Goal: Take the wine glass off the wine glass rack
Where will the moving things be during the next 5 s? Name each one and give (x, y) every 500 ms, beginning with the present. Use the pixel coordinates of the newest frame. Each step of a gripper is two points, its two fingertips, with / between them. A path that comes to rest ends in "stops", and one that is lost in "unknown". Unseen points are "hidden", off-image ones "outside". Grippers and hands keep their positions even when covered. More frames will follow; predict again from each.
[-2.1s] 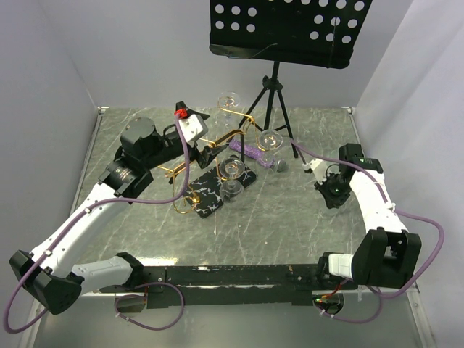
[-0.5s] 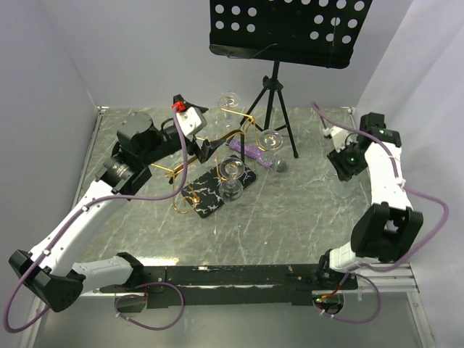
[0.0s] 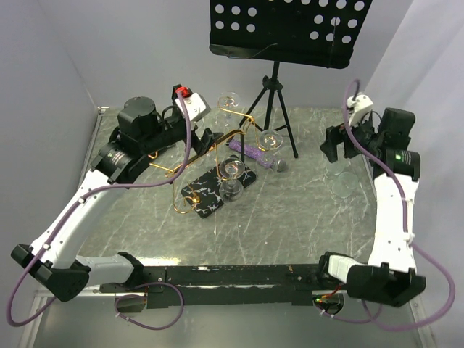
gold wine glass rack with black marble base: (211, 167) (211, 167) (211, 167) (209, 166) (205, 161) stops
clear wine glass: (231, 181) (231, 181) (231, 181) (224, 183) (211, 185) stops
clear wine glass: (267, 153) (267, 153) (267, 153) (265, 159) (256, 174) stops
clear wine glass: (228, 116) (228, 116) (229, 116) (233, 118) (242, 123) stops
robot's left gripper: (204, 105)/(223, 132) (186, 139)/(201, 163) (179, 150)/(191, 174) (167, 142)/(177, 168) (156, 130)/(166, 156) (157, 126)/(172, 152) (172, 163)/(187, 188) (194, 175)/(202, 195) (203, 177)/(211, 193) (206, 178)/(213, 190) (206, 177)/(214, 190)
robot's right gripper: (321, 146)/(345, 135) (296, 144)/(317, 130) (290, 140)/(310, 127) (289, 141)/(310, 128) (288, 146)/(308, 134) (287, 146)/(307, 134) (285, 145)/(304, 132) (283, 147)/(302, 134) (287, 152)/(305, 138) (290, 153)/(309, 139) (290, 154)/(309, 139)

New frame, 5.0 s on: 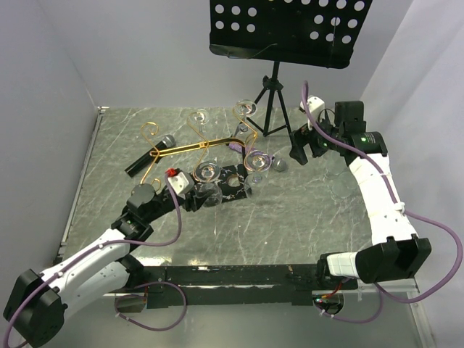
robot's left gripper: (206, 178)/(214, 190) (210, 180)/(215, 188) (213, 180)/(216, 184) (210, 177)/(213, 180) (207, 179)/(209, 182) (201, 176)/(203, 179) (205, 171)/(207, 174) (207, 169)/(209, 172) (207, 169)/(209, 171) (211, 173)/(212, 175) (212, 180)/(213, 183)
robot's right gripper: (290, 154)/(309, 139) (289, 158)/(307, 143) (290, 159)/(308, 142) (288, 159)/(306, 143) (289, 162)/(307, 145) (293, 161)/(310, 142) (293, 169)/(310, 150) stops

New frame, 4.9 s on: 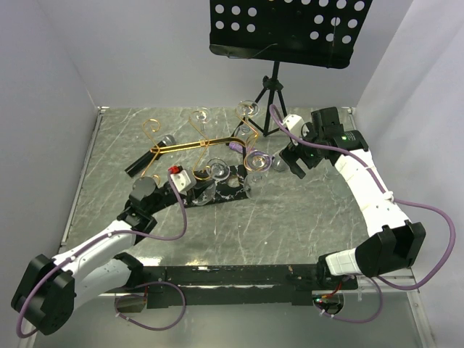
clear wine glass: (209, 183) (209, 189) (206, 194) (197, 201) (183, 199) (177, 198) (168, 195) (152, 194) (114, 160) (108, 140) (119, 131)
robot's left gripper: (213, 177)/(214, 180) (212, 186)/(213, 189) (209, 191)/(210, 194) (202, 202)/(203, 205) (188, 203)/(189, 205) (182, 203)/(183, 205) (171, 193)/(173, 195) (163, 202)/(165, 205) (125, 160)/(128, 161) (102, 134)/(104, 132) (116, 122)/(117, 120)
robot's right gripper: (292, 171)/(309, 153) (292, 171)/(309, 152) (295, 166)/(313, 147) (295, 164)/(315, 145) (292, 161)/(311, 141) (283, 152)/(302, 130) (273, 146)/(290, 123) (264, 140)/(281, 117) (258, 137)/(274, 114) (216, 142)/(228, 112) (185, 162)/(190, 131)

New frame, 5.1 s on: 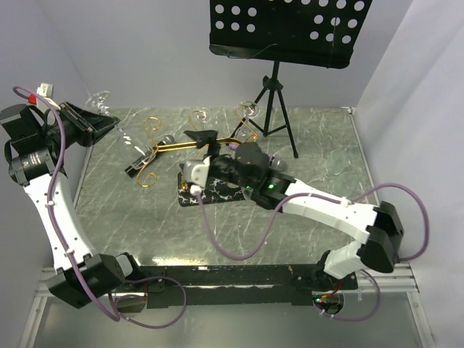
robot's left gripper: (116, 120)/(117, 119) (117, 119)/(117, 117) (121, 119)/(121, 116) (122, 120)/(122, 118) stops
robot's right gripper: (179, 163)/(184, 133) (151, 156)/(153, 132) (139, 148)/(143, 125) (137, 153)/(136, 131) (133, 158)/(129, 140) (133, 152)/(129, 135) (137, 154)/(133, 137) (136, 153)/(132, 139) (138, 154)/(133, 139) (135, 157)/(129, 142) (134, 157)/(128, 144)

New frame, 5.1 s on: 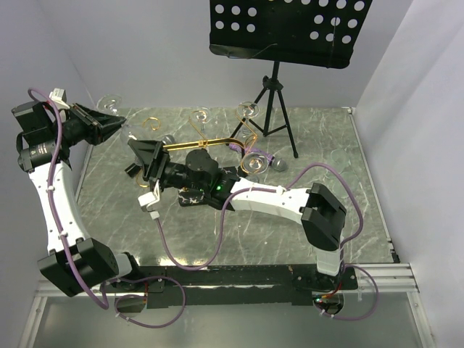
clear wine glass: (128, 131) (132, 125) (167, 110) (216, 89) (276, 118) (314, 142) (311, 156) (310, 163) stops
robot's left gripper: (124, 121)/(124, 119) (123, 126)/(125, 112) (114, 118)/(115, 105) (108, 112)/(109, 99) (108, 113)/(108, 100) (107, 114)/(108, 102) (105, 116)/(108, 104) (102, 119)/(108, 108) (101, 120)/(107, 109) (103, 122)/(109, 111) (130, 114)/(142, 109)
robot's right gripper: (134, 157)/(128, 143) (139, 149)/(133, 134) (157, 133)/(151, 116) (218, 116)/(220, 96) (288, 134)/(299, 110) (301, 144)/(318, 125) (302, 150)/(320, 139) (304, 149)/(322, 140) (304, 149)/(321, 142) (306, 141)/(327, 134) (304, 135)/(327, 124)

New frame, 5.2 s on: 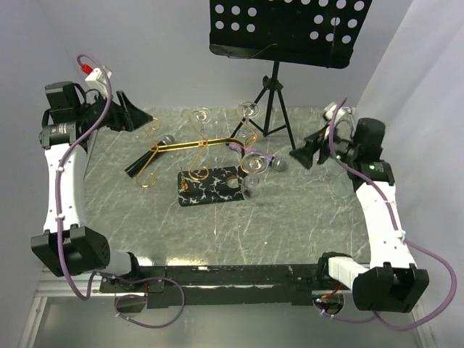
clear wine glass: (252, 178) (252, 178) (252, 178) (251, 178) (251, 177) (251, 177) (248, 178) (246, 175) stops
robot's left gripper: (138, 115)/(152, 117) (140, 124)/(157, 132) (131, 124)/(150, 133) (129, 124)/(149, 133) (129, 124)/(149, 132) (132, 128)/(150, 135) (131, 126)/(150, 134) (132, 126)/(150, 134) (131, 127)/(151, 135) (127, 131)/(147, 139) (127, 132)/(146, 140)
robot's right gripper: (290, 152)/(304, 139) (263, 195)/(268, 176) (255, 189)/(258, 174) (247, 184)/(249, 173) (248, 174)/(248, 174) (248, 174)/(248, 172) (245, 177)/(245, 175) (242, 172)/(242, 169) (242, 169)/(242, 167) (240, 174)/(240, 171) (240, 167)/(241, 165)

